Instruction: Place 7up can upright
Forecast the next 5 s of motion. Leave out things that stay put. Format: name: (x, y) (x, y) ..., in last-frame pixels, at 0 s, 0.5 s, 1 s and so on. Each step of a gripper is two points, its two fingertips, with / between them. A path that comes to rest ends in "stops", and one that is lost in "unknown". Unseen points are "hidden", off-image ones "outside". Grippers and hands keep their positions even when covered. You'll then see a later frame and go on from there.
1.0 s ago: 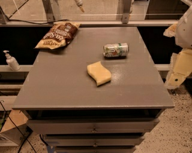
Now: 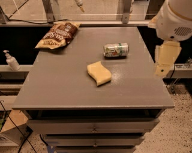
7up can: (116, 50) (116, 50) (116, 50) (116, 50) (116, 50) (116, 50) (116, 51) (117, 52) (117, 53) (119, 50) (120, 48)
robot gripper: (159, 77)/(157, 69) (156, 77)/(154, 68) (149, 76)/(147, 68) (133, 74)/(131, 63) (120, 70)/(118, 59) (117, 67)/(115, 56) (115, 66)/(114, 54) (114, 66)/(113, 53) (113, 65)/(112, 51) (114, 61)/(112, 48) (114, 56)/(112, 45)

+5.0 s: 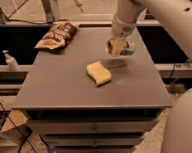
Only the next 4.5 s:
7up can: (120, 48) (124, 42) (126, 39) (128, 40) (129, 44) (128, 49) (127, 53) (127, 56) stops
robot gripper: (114, 56)/(112, 45) (118, 49)/(115, 38) (119, 43)/(116, 33) (121, 42)/(120, 32) (122, 45)/(121, 35) (122, 49)/(122, 39) (122, 53)/(123, 43) (122, 56)/(124, 45) (123, 56)/(124, 47) (126, 64)/(131, 41)

